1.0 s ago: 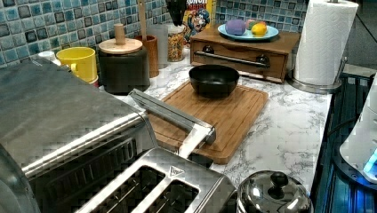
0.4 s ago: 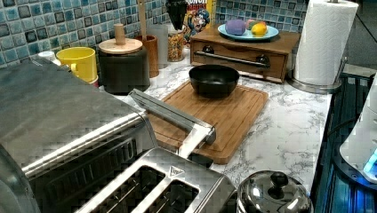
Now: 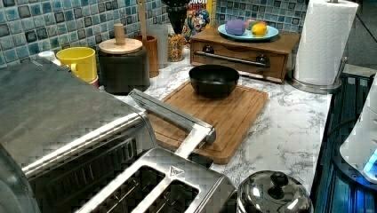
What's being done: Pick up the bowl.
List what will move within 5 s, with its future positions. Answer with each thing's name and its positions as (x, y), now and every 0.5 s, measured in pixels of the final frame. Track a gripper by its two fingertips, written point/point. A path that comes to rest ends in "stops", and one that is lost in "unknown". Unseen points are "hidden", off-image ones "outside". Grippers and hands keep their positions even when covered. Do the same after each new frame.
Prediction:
black bowl: (214, 81) (214, 81) (214, 81) (214, 81) (214, 81) (214, 81) (214, 81) (215, 82) (214, 81) (214, 76) (214, 68)
black robot gripper: (176, 34)/(180, 34) (201, 40)/(206, 40) (219, 46)/(229, 46) (232, 52)/(248, 52) (232, 61)/(246, 59) (230, 68)/(246, 68) (229, 74)/(246, 76) (231, 79)/(241, 81) (234, 79)/(237, 81) (234, 72)/(238, 73) (235, 60)/(239, 61)

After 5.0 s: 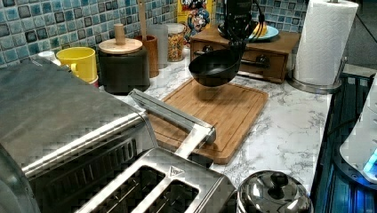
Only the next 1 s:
black bowl: (214, 68) (202, 58) (188, 49)
black robot gripper: (235, 60)/(239, 61) (224, 49)/(227, 50) (211, 38)/(215, 39)

